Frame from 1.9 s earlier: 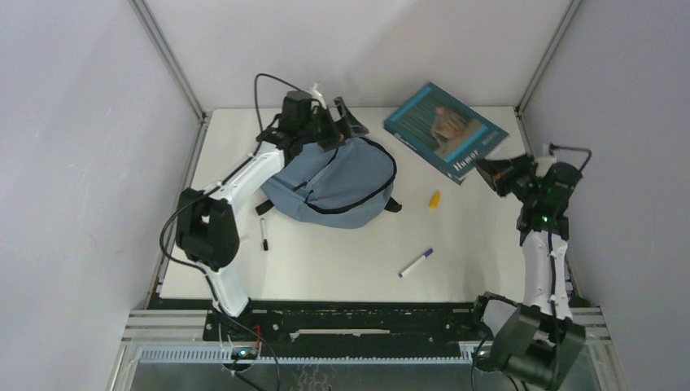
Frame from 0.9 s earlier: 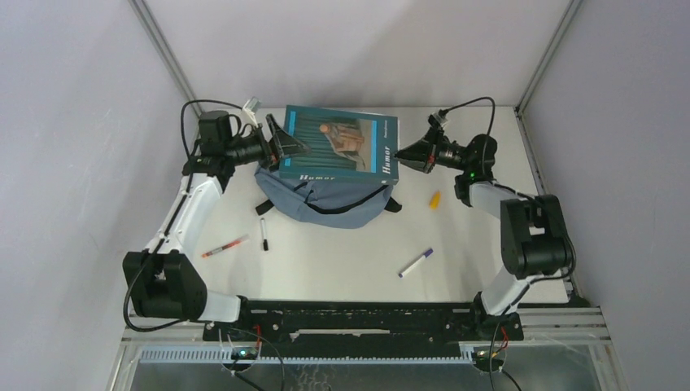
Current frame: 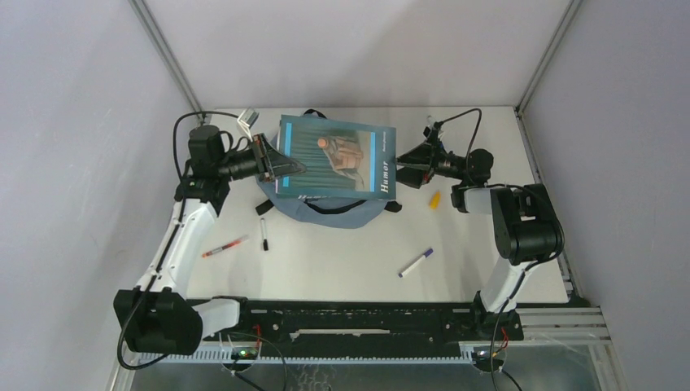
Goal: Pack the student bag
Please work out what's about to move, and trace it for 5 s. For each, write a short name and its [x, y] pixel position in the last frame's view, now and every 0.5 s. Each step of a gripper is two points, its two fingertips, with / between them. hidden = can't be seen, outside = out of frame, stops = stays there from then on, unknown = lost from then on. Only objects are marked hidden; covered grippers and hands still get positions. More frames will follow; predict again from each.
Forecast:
teal Humor book: [336, 158] [337, 159] [349, 157] [405, 150] [475, 160] [474, 164] [473, 163] [467, 161] [449, 161] [407, 168] [377, 174]
robot's left gripper: [304, 168]/[305, 167] [305, 170]/[306, 169] [303, 170]/[306, 168] [301, 177]/[325, 179] [355, 182]/[377, 196] [358, 185]/[375, 197] [358, 188]/[379, 203] [366, 189]/[366, 189] [347, 154]/[347, 154] [341, 134]/[341, 134] [347, 136]/[347, 136]
robot's right gripper: [396, 159]/[390, 173] [383, 168]/[377, 178] [373, 169]/[373, 169] [439, 147]/[439, 147] [482, 177]/[482, 177] [482, 179]/[482, 179] [481, 179]/[481, 179] [481, 179]/[481, 179] [462, 174]/[462, 174] [426, 178]/[426, 178] [394, 183]/[394, 183]

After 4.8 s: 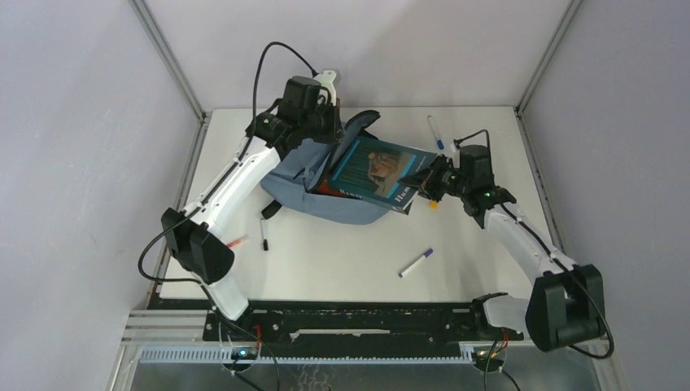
blue-grey backpack: [329, 170] [329, 172] [330, 174] [331, 175] [332, 176] [333, 176] [332, 176] [332, 176] [338, 178] [342, 180] [345, 181]
teal Humor book: [383, 174] [365, 175] [361, 176] [357, 180] [355, 176] [332, 166] [323, 167] [320, 167] [330, 170] [336, 174] hidden
robot's left gripper: [345, 133]/[345, 133] [351, 140]/[351, 140] [351, 141]/[351, 141] [350, 143]/[350, 143] [348, 146]/[348, 146] [350, 148]/[350, 148] [352, 148]/[352, 148] [347, 144]/[347, 144] [343, 139]/[343, 139] [342, 156]/[364, 161] [274, 192]/[301, 185]
robot's right gripper: [402, 183]/[402, 183] [381, 185]/[381, 185] [376, 186]/[376, 186] [374, 190]/[374, 190] [372, 186]/[372, 186] [353, 171]/[353, 171] [334, 162]/[336, 165] [337, 162]/[352, 178] [360, 178]/[379, 192] [410, 167]/[430, 181] [432, 166]/[452, 182]

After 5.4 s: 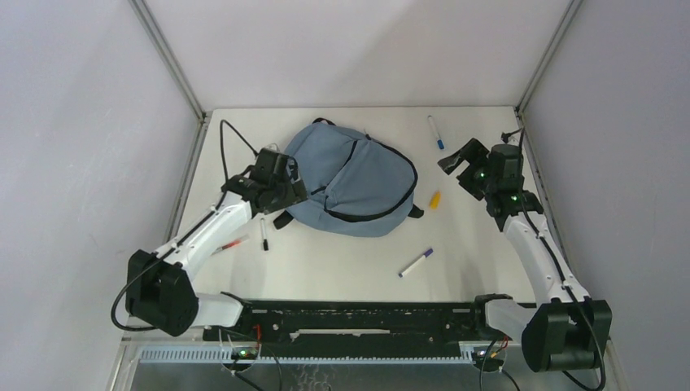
blue-grey backpack: [348, 180] [348, 180] [347, 180] [346, 180] [346, 180] [343, 182] [339, 187] stops
robot's left gripper: [282, 205]/[305, 197] [292, 208]/[312, 201] [297, 164]/[319, 163] [311, 167]/[332, 168] [309, 167]/[329, 169] [331, 189]/[349, 191] [339, 176]/[357, 176] [317, 170]/[333, 168] [326, 170]/[343, 169] [332, 171]/[332, 171] [329, 157]/[329, 157]
robot's right gripper: [441, 163]/[460, 179] [436, 171]/[455, 186] [409, 185]/[420, 189] [389, 197]/[396, 199] [404, 183]/[415, 186] [391, 198]/[399, 201] [393, 168]/[408, 173] [408, 173]/[425, 179] [409, 174]/[426, 181] [413, 173]/[429, 180] [431, 179]/[448, 187]

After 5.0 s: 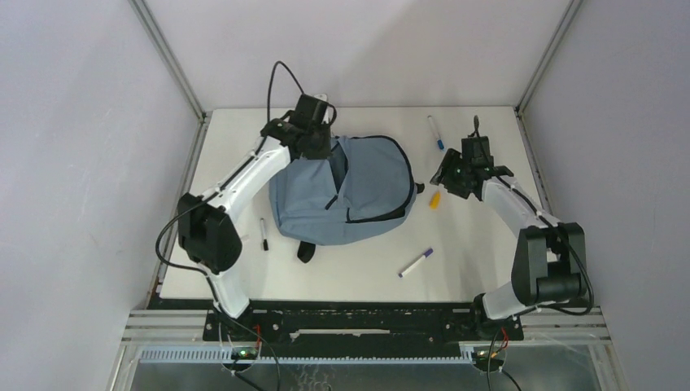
blue-grey backpack: [340, 190] [343, 193] [347, 194] [349, 196] stops
yellow-orange highlighter: [436, 199] [436, 199] [433, 192] [412, 178] [383, 173] [369, 171] [359, 174] [353, 177] stops
robot's left gripper: [328, 155]/[328, 155] [334, 159]/[334, 159] [338, 161]/[338, 161] [342, 164]/[342, 164] [346, 166]/[346, 166] [347, 169]/[347, 169] [346, 167]/[346, 167] [346, 168]/[346, 168] stops
robot's right gripper: [432, 181]/[448, 189] [432, 199]/[443, 205] [436, 199]/[436, 199] [413, 178]/[413, 178] [379, 174]/[379, 174] [372, 175]/[372, 175] [353, 173]/[356, 173] [382, 144]/[396, 147] [434, 134]/[453, 139] [433, 139]/[453, 142] [436, 144]/[449, 146]

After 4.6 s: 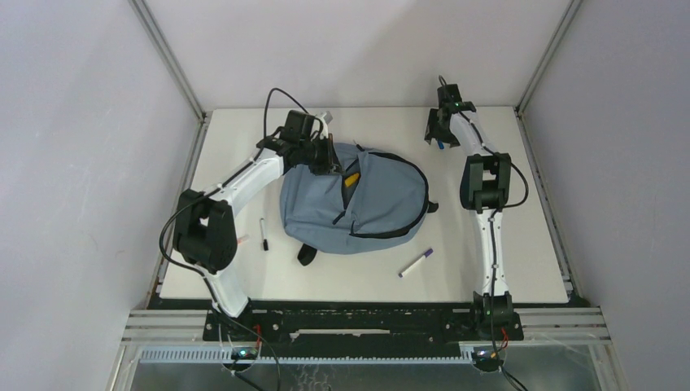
yellow-orange highlighter: [351, 179] [351, 179] [351, 179] [351, 179] [352, 179] [354, 181] [354, 184] [353, 184] [355, 173] [355, 163] [355, 165]
white marker with blue cap: [436, 132] [436, 132] [437, 143] [436, 151] [382, 175] [352, 193] hidden hidden hidden hidden hidden
robot's left gripper: [345, 173]/[345, 173] [345, 173]/[345, 173] [345, 173]/[345, 173] [345, 173]/[345, 173] [346, 173]/[346, 173] [346, 174]/[346, 174] [345, 173]/[345, 173] [346, 176]/[346, 176] [349, 160]/[349, 160] [350, 151]/[350, 151] [350, 153]/[350, 153]
robot's right gripper: [433, 143]/[452, 146] [436, 144]/[446, 145] [439, 148]/[439, 148] [442, 168]/[442, 168] [368, 200]/[368, 200] [356, 205]/[356, 205] [339, 185]/[346, 189] [352, 178]/[362, 181] [425, 216]/[449, 226] [415, 251]/[434, 262] [429, 259]/[429, 259]

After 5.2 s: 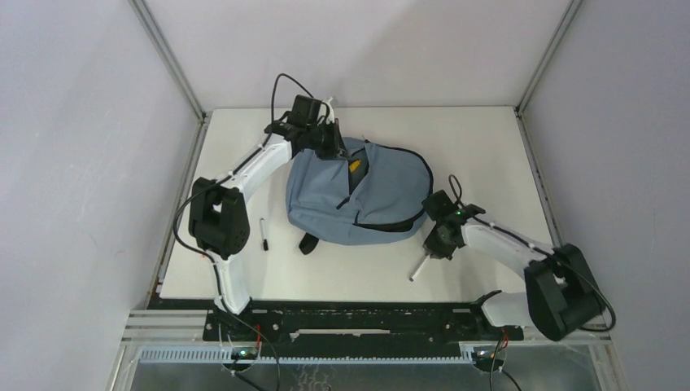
white marker with purple cap: [423, 262] [414, 198] [369, 170] [359, 180] [357, 183] hidden hidden hidden hidden hidden hidden
white marker with black cap: [264, 234] [264, 234] [264, 234] [264, 234] [264, 234] [264, 234] [264, 234] [265, 234] [272, 215] [300, 195] [335, 187]
robot's left gripper: [350, 157]/[350, 157] [351, 162]/[351, 162] [352, 161]/[352, 161] [352, 164]/[352, 164] [351, 163]/[351, 163] [286, 174]/[309, 171] [252, 232]/[269, 223] [263, 235]/[271, 231] [270, 228]/[270, 228] [314, 183]/[314, 183] [337, 187]/[337, 187]
robot's right gripper: [431, 254]/[431, 254] [420, 170]/[420, 170] [375, 157]/[375, 157] [355, 174]/[355, 174] [352, 171]/[364, 174] [394, 173]/[408, 176] [403, 181]/[416, 185] [403, 181]/[416, 185] [403, 181]/[415, 185] [373, 153]/[387, 159] [333, 165]/[345, 169]

